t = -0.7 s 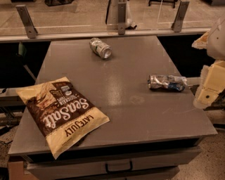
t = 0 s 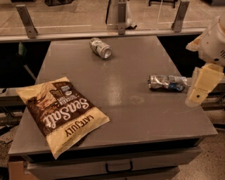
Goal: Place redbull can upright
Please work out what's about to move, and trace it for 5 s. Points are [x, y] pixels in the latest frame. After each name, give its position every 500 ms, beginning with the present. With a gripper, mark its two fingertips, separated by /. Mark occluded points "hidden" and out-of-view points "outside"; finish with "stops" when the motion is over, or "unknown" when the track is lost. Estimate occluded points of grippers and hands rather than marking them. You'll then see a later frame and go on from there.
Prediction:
blue and silver Red Bull can: [167, 83] [167, 83] [167, 83] [167, 83] [167, 83] [168, 84] [169, 79] [169, 67] [168, 52] [165, 44] [164, 42]
robot gripper: [191, 104]/[187, 47] [180, 103]/[177, 52] [168, 102]/[168, 57] [160, 100]/[160, 63] [158, 95]/[158, 74] [158, 93]/[158, 77] [159, 85]/[160, 70] [159, 73]/[161, 57] [159, 57]/[162, 40] [157, 50]/[162, 31] [156, 47]/[161, 30]

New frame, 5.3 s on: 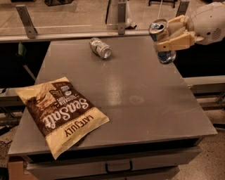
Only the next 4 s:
blue and silver Red Bull can: [162, 41] [157, 52] [151, 64] [151, 69] [151, 74] [152, 76] stops
robot gripper: [155, 46]/[160, 29] [150, 57]/[155, 39] [145, 69]/[150, 53] [145, 73]/[149, 58] [144, 78]/[149, 63] [151, 88]/[149, 61] [157, 97]/[148, 59] [169, 97]/[163, 49] outside

